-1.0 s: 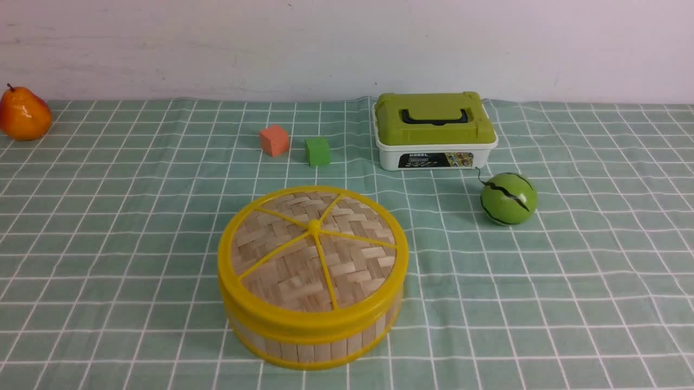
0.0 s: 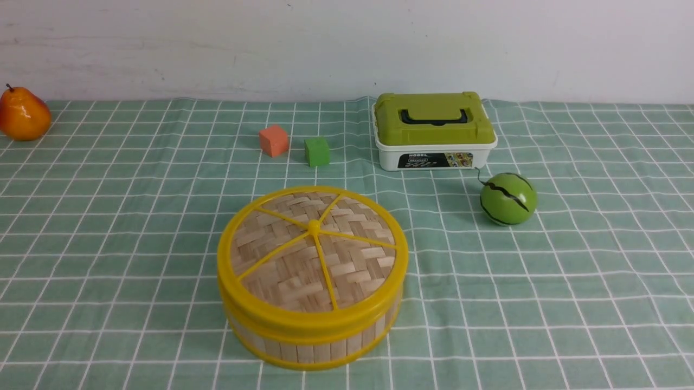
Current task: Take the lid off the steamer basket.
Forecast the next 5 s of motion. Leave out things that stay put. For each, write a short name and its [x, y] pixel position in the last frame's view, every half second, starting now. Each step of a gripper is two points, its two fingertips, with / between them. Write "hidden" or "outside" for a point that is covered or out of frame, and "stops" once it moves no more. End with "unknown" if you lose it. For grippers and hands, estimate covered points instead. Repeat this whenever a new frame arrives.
woven bamboo lid with yellow rim: [313, 258] [313, 258] [313, 258] [313, 258] [313, 258] [313, 258] [313, 258] [313, 258] [313, 258] [399, 274] [507, 294]
robot's right gripper: outside outside outside outside outside [650, 238]/[651, 236] [395, 203]/[402, 197] [298, 220]/[325, 202] [304, 231]/[315, 224] [371, 148]/[378, 142] [565, 229]/[574, 226]

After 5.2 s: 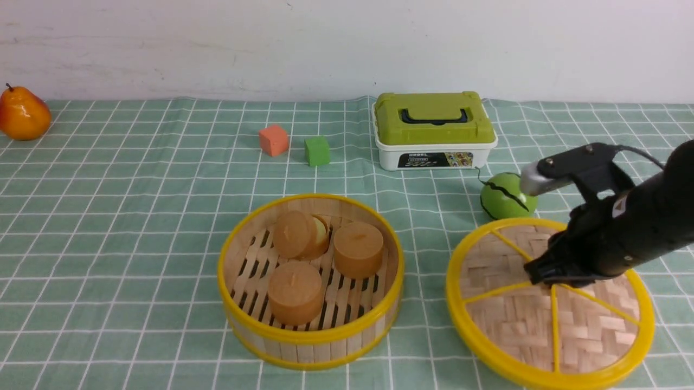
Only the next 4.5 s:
woven bamboo lid with yellow rim: [550, 302] [541, 306] [531, 310] stops
robot's right gripper: [545, 274]/[552, 271] [521, 268]/[545, 260] outside outside outside outside outside outside stops

